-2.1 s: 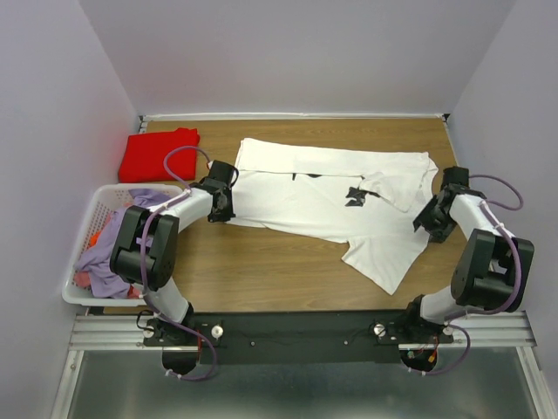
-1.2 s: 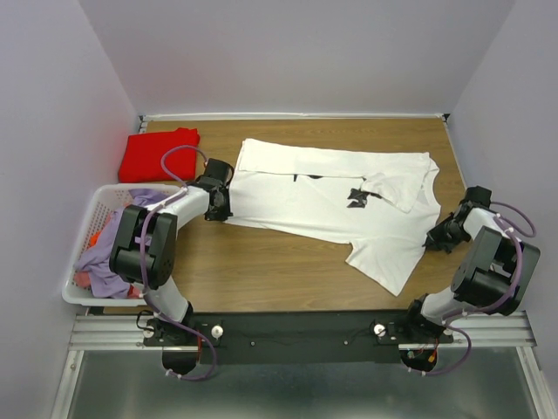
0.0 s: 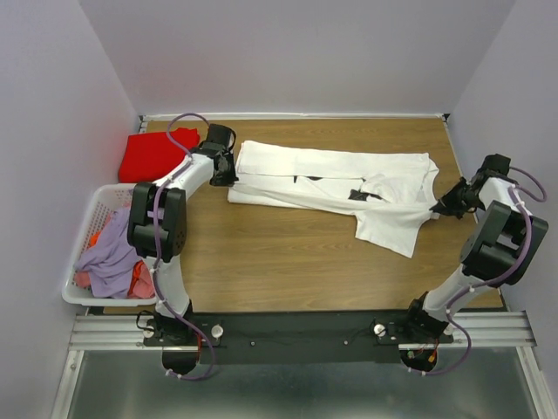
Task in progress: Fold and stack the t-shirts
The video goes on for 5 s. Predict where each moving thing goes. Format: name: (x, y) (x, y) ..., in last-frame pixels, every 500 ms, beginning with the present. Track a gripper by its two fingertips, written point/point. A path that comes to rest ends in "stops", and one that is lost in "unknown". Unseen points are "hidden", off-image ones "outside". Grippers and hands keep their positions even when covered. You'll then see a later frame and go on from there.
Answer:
robot's left gripper: (231, 184)/(231, 184) (234, 176)/(234, 176) (233, 177)/(233, 177) (223, 180)/(240, 178) (225, 188)/(245, 188) (231, 190)/(251, 190) (231, 190)/(251, 190) (230, 190)/(248, 190) (231, 192)/(248, 192) (244, 183)/(250, 183) (239, 188)/(242, 188)
robot's right gripper: (432, 210)/(432, 210) (431, 206)/(431, 206) (427, 205)/(427, 205) (423, 190)/(433, 198) (374, 218)/(389, 224) (380, 227)/(381, 228) (385, 196)/(385, 196) (388, 162)/(388, 162) (391, 158)/(405, 161) (424, 195)/(428, 200) (432, 212)/(433, 214)

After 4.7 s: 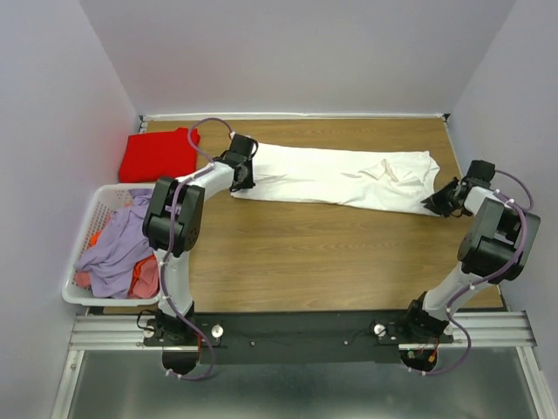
white t-shirt: (337, 178) (332, 184) (329, 189) (329, 187) (324, 185) (324, 186) (325, 187) (332, 192) stops
robot's left gripper: (243, 186)/(247, 186) (234, 198)/(237, 198) (229, 199)/(236, 198) (232, 182)/(240, 182) (222, 175)/(229, 174) (220, 189)/(230, 187) (221, 198)/(230, 197) (215, 204)/(231, 202) (232, 196)/(245, 195) stops
robot's right gripper: (423, 202)/(425, 205) (433, 214)/(433, 216) (415, 205)/(418, 210) (409, 203)/(413, 207) (403, 201)/(408, 205) (385, 198)/(390, 202) (394, 201)/(398, 206) (410, 207)/(414, 213) (396, 188)/(406, 195) (392, 191)/(402, 198) (392, 192)/(403, 199)

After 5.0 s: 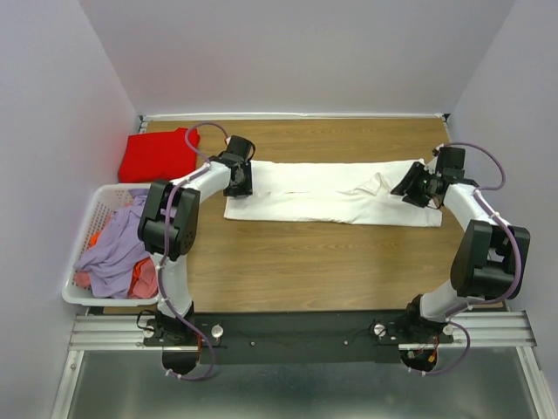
robot's left gripper: (235, 195)/(246, 194) (232, 196)/(245, 195) (227, 183)/(245, 182) (234, 187)/(252, 187) (238, 187)/(256, 187) (240, 187)/(258, 188) (241, 188)/(259, 189) (243, 189)/(261, 190) (248, 189)/(266, 190) (290, 166)/(307, 171) (348, 179)/(358, 186)
robot's right gripper: (392, 192)/(403, 199) (393, 188)/(403, 194) (388, 191)/(396, 197) (374, 185)/(382, 189) (364, 188)/(372, 190) (364, 192)/(373, 193) (368, 194)/(368, 194) (365, 198)/(365, 198) (361, 196)/(366, 198) (411, 181)/(414, 186) (405, 183)/(408, 188)

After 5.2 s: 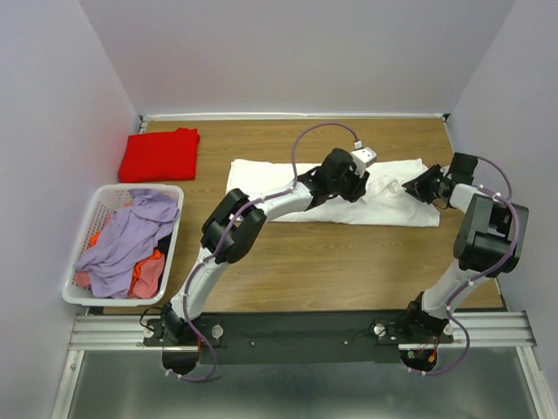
robot's left gripper: (358, 187)/(363, 191) (363, 193)/(364, 195) (357, 193)/(358, 194) (357, 196)/(357, 196) (357, 196)/(357, 196) (357, 196)/(357, 196) (357, 196)/(357, 196) (352, 187)/(352, 187) (335, 181)/(335, 181) (306, 187)/(306, 187) (300, 189)/(300, 189)
robot's right gripper: (404, 185)/(406, 189) (400, 188)/(402, 191) (404, 174)/(407, 177) (397, 183)/(400, 187) (399, 184)/(402, 188) (398, 186)/(401, 189) (396, 190)/(396, 191) (399, 165)/(399, 165) (398, 173)/(398, 173) (408, 180)/(409, 180) (403, 169)/(408, 171)

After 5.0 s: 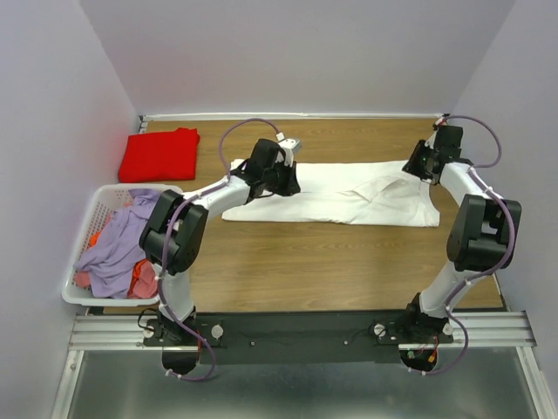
white t-shirt: (332, 192) (332, 192) (336, 193) (336, 193) (326, 194) (323, 199) (334, 206) stops
robot's left gripper: (299, 189)/(299, 189) (285, 192)/(285, 192) (274, 193)/(274, 193) (274, 170)/(275, 170) (268, 185)/(269, 185) (276, 231)/(276, 231) (303, 270)/(305, 271) (282, 232)/(287, 233) (272, 259)/(282, 260) (275, 264)/(291, 266) (277, 270)/(291, 273)
robot's right gripper: (403, 169)/(408, 171) (384, 170)/(386, 174) (397, 173)/(398, 177) (393, 178)/(397, 184) (392, 196)/(396, 203) (362, 148)/(366, 154) (357, 147)/(362, 152) (342, 173)/(348, 176) (318, 239)/(324, 239) (347, 257)/(358, 259) (351, 292)/(362, 296)

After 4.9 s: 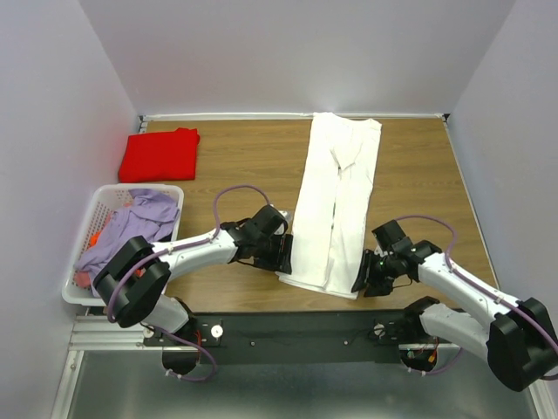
white t-shirt: (334, 206) (334, 206) (334, 206) (334, 206) (334, 206) (334, 206) (329, 207) (325, 204) (326, 192) (327, 187) (327, 185)
robot's left gripper: (276, 269)/(291, 272) (276, 271)/(289, 274) (278, 272)/(289, 274) (277, 263)/(290, 267) (278, 267)/(288, 271) (285, 276)/(286, 276) (274, 303)/(274, 303) (298, 247)/(298, 247) (295, 205)/(295, 205) (296, 186)/(296, 186) (294, 187)/(294, 187)
robot's right gripper: (353, 289)/(364, 294) (346, 291)/(353, 295) (350, 294)/(351, 294) (350, 294)/(351, 294) (350, 293)/(351, 293) (350, 293)/(351, 293) (355, 301)/(355, 301) (349, 255)/(349, 255) (364, 207)/(364, 207) (367, 197)/(367, 197) (362, 192)/(362, 192)

